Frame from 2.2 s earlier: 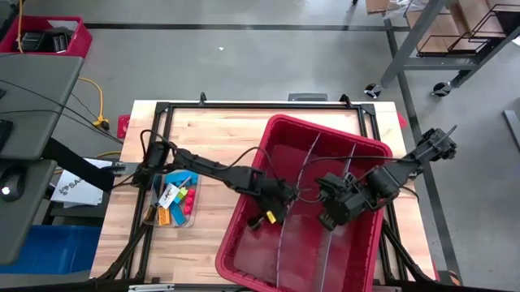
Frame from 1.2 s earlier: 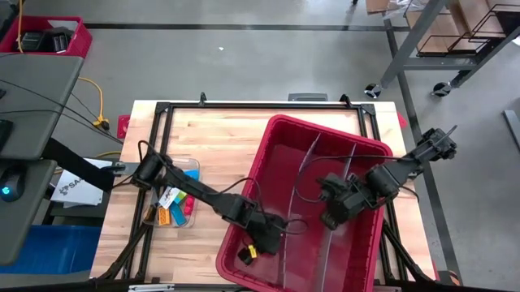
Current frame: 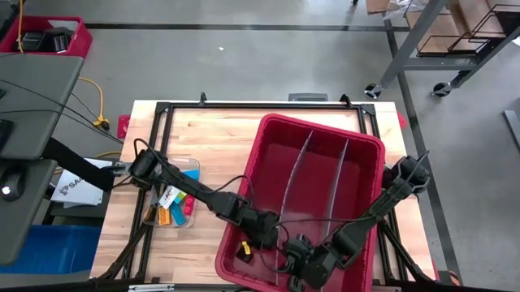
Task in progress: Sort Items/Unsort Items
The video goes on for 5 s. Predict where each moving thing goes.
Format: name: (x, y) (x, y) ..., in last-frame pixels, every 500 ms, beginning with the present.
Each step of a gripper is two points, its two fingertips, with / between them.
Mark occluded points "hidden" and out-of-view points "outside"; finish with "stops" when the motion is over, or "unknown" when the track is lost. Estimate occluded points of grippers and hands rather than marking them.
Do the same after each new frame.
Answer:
large red bin with dividers: (303, 207) (302, 207) (301, 203) (301, 203) (301, 199) (301, 193) (301, 187) (299, 172) (298, 163) (297, 162) (294, 166)
robot's left gripper: (272, 252)/(272, 252) (270, 253)/(270, 253) (267, 219)/(267, 219) (221, 169)/(221, 169) (222, 175)/(222, 175) (225, 170)/(225, 170) (236, 187)/(236, 187) (234, 220)/(234, 220) (218, 184)/(218, 184) (246, 109)/(246, 109) (226, 130)/(226, 130)
robot's right gripper: (278, 273)/(278, 273) (277, 276)/(277, 276) (294, 264)/(294, 264) (307, 259)/(307, 259) outside outside outside (329, 258)/(329, 258) (314, 272)/(314, 272) (292, 257)/(292, 257) (297, 258)/(297, 258)

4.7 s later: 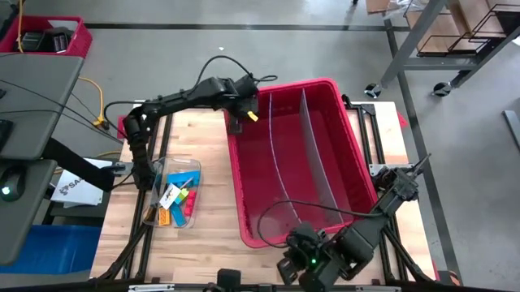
large red bin with dividers: (297, 162) (292, 169) (286, 174) (283, 176) stops
robot's left gripper: (242, 114)/(242, 114) (218, 140)/(218, 140) (223, 171)/(223, 171) (216, 182)/(216, 182) (219, 212)/(219, 212) (206, 181)/(206, 181) (200, 185)/(200, 185) (208, 189)/(208, 189) (215, 188)/(215, 188) (218, 192)/(218, 192) (219, 202)/(219, 202)
robot's right gripper: (286, 257)/(286, 257) (303, 248)/(303, 248) (299, 224)/(299, 224) (298, 221)/(298, 221) (291, 220)/(291, 220) (285, 223)/(290, 214) (281, 223)/(290, 212) (290, 206)/(299, 196) (309, 179)/(317, 171) (309, 173)/(314, 170) (356, 262)/(366, 256)

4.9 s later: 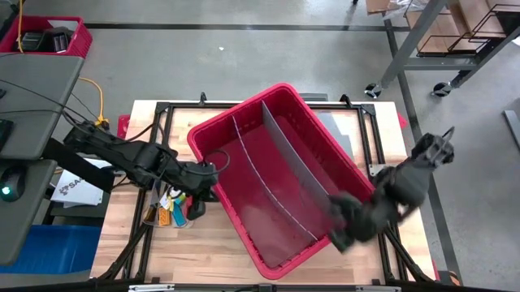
robot's left gripper: (219, 200)/(219, 200) (216, 207)/(216, 207) (208, 209)/(208, 209) (214, 204)/(214, 204) (214, 205)/(214, 205) (209, 208)/(209, 208) (210, 206)/(210, 206) (213, 203)/(213, 203) (213, 206)/(213, 206) (216, 211)/(216, 211) (214, 214)/(214, 214)
robot's right gripper: (339, 247)/(347, 241) (310, 235)/(318, 230) (298, 191)/(298, 180) (306, 200)/(308, 190) (289, 202)/(291, 195) (312, 280)/(319, 279) (297, 228)/(299, 224) (275, 152)/(277, 144) (280, 153)/(279, 145) (303, 190)/(306, 186) (291, 146)/(290, 144)

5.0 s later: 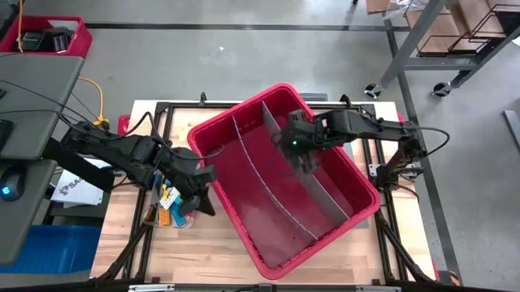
large red bin with dividers: (280, 178) (280, 178) (280, 178) (280, 178) (280, 178) (280, 178) (280, 178) (286, 176) (290, 174) (295, 176) (301, 178)
robot's left gripper: (214, 214)/(214, 214) (215, 214)/(215, 214) (215, 213)/(215, 213) (211, 209)/(211, 209) (223, 191)/(223, 191) (208, 188)/(208, 188) (203, 201)/(203, 201) (227, 213)/(227, 213) (241, 223)/(241, 223) (250, 214)/(250, 214) (252, 225)/(252, 225)
robot's right gripper: (291, 146)/(290, 144) (285, 167)/(285, 167) (309, 179)/(309, 179) (312, 215)/(312, 215) (312, 249)/(314, 241) (306, 236)/(311, 225) (300, 235)/(306, 224) (300, 241)/(307, 230) (307, 237)/(312, 232) (306, 241)/(307, 241) (304, 244)/(304, 244)

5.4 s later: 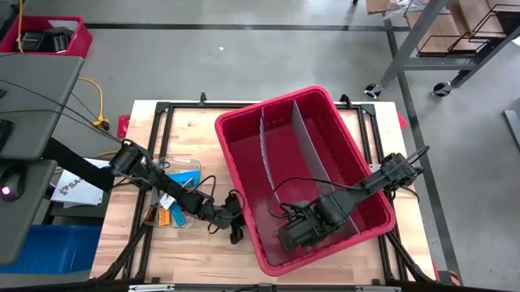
large red bin with dividers: (301, 178) (302, 178) (303, 177) (304, 175) (301, 169) (298, 164) (298, 165) (302, 174) (303, 177) (305, 181) (313, 183)
robot's right gripper: (304, 243)/(304, 243) (317, 243)/(317, 243) (318, 244)/(318, 244) (319, 238)/(319, 238) (305, 213)/(305, 213) (306, 217)/(306, 217) (312, 226)/(312, 226) (317, 234)/(317, 234) (313, 243)/(313, 243) (309, 246)/(309, 246) (302, 249)/(302, 249)

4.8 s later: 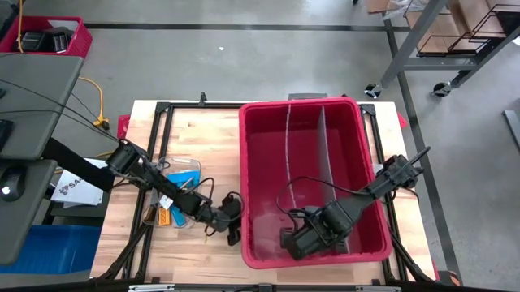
large red bin with dividers: (312, 183) (314, 183) (314, 183) (314, 183) (314, 183) (314, 183) (314, 183) (314, 183) (314, 183) (293, 177) (279, 174)
robot's left gripper: (251, 224)/(251, 224) (250, 224)/(250, 224) (250, 224)/(250, 224) (250, 223)/(250, 223) (249, 223)/(249, 223) (239, 213)/(239, 213) (226, 160)/(226, 160) (250, 146)/(250, 146) (274, 162)/(274, 162) (246, 140)/(246, 140) (226, 122)/(226, 122)
robot's right gripper: (304, 248)/(304, 248) (303, 252)/(303, 252) (306, 250)/(309, 250) (304, 250)/(310, 250) (304, 247)/(312, 245) (319, 233)/(327, 229) (328, 176)/(329, 176) (340, 142)/(340, 142) (340, 139)/(340, 139) (339, 145)/(339, 145) (336, 160)/(336, 160)

